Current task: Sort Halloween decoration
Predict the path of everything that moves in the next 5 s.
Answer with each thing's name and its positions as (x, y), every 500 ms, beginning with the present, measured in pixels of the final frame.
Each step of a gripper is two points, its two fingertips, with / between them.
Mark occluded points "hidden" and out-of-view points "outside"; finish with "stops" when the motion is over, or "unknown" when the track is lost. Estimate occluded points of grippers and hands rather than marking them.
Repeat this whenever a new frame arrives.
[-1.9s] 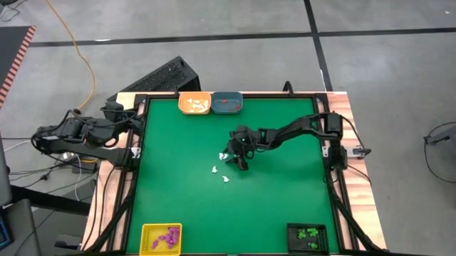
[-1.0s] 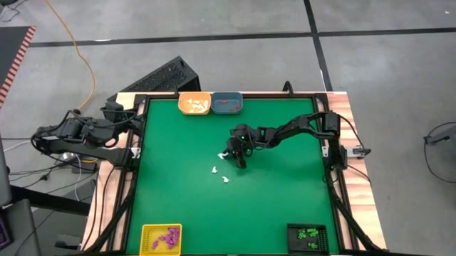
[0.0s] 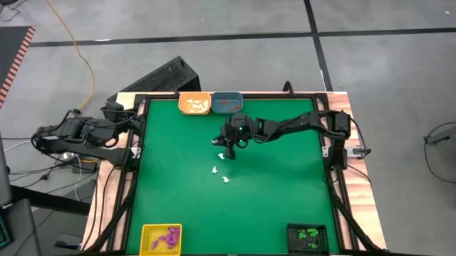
small white ghost: (214, 142) (207, 126) (200, 111) (196, 103) stops
robot's right gripper: (214, 144)/(214, 142) (203, 103)/(204, 101) (195, 92)/(196, 91) (202, 97)/(203, 96) (200, 98)/(204, 96) (206, 92)/(209, 87) (261, 108)/(264, 104) (251, 145)/(254, 141) (228, 159)/(231, 155) (222, 151)/(229, 145) (217, 156)/(223, 149)

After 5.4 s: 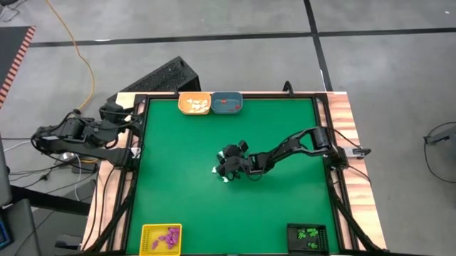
small white ghost: (221, 154) (221, 153) (218, 155) (206, 135) (197, 111) (200, 98) (199, 102) stops
robot's right gripper: (218, 157)/(225, 151) (222, 155)/(224, 152) (218, 155)/(219, 154) (199, 150)/(201, 148) (196, 109)/(198, 107) (199, 96)/(201, 95) (203, 95)/(204, 94) (201, 98)/(204, 96) (204, 94)/(209, 89) (253, 138)/(256, 132) (241, 178)/(244, 173)

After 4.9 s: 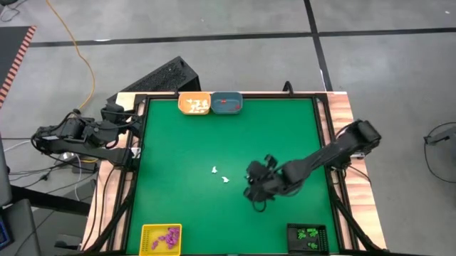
robot's right gripper: (246, 175)/(250, 170) (220, 181)/(226, 174) (219, 182)/(225, 173) (225, 186)/(230, 180) (227, 183)/(229, 182) (223, 180)/(224, 179) (218, 162)/(219, 161) (207, 129)/(209, 128) (207, 93)/(208, 92) (196, 87)/(198, 86) (196, 94)/(198, 93)

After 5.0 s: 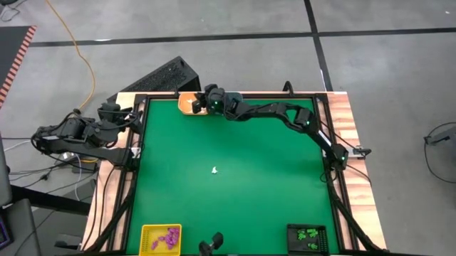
small white ghost: (214, 170) (214, 170) (214, 170) (214, 170) (214, 170) (214, 170) (215, 169) (214, 166) (202, 158) (190, 149) (192, 111)
robot's right gripper: (196, 94)/(198, 93) (193, 96)/(198, 93) (207, 118)/(209, 112) (233, 164)/(237, 158) (216, 176)/(220, 169) (207, 173)/(214, 165) (212, 177)/(219, 171) (218, 175)/(220, 173) (210, 174)/(211, 173) (191, 149)/(192, 148) (190, 109)/(191, 108)

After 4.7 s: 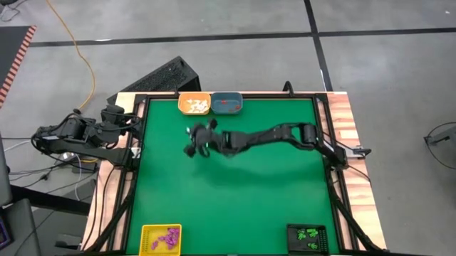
small white ghost: (188, 130) (195, 99) (198, 101) (198, 103) stops
robot's left gripper: (137, 114)/(146, 118) (136, 113)/(145, 117) (136, 113)/(145, 117) (136, 112)/(144, 116) (140, 119)/(148, 124) (150, 118)/(156, 124) (152, 110)/(156, 117) (144, 115)/(145, 122) (154, 131)/(152, 139) (167, 145)/(166, 153) (178, 150)/(177, 158)
robot's right gripper: (188, 132)/(189, 131) (194, 100)/(195, 99) (199, 99)/(201, 98) (198, 99)/(202, 97) (192, 98)/(195, 95) (240, 104)/(241, 97) (288, 109)/(288, 101) (295, 123)/(295, 117) (297, 131)/(297, 125) (287, 137)/(288, 131) (285, 144)/(285, 139)

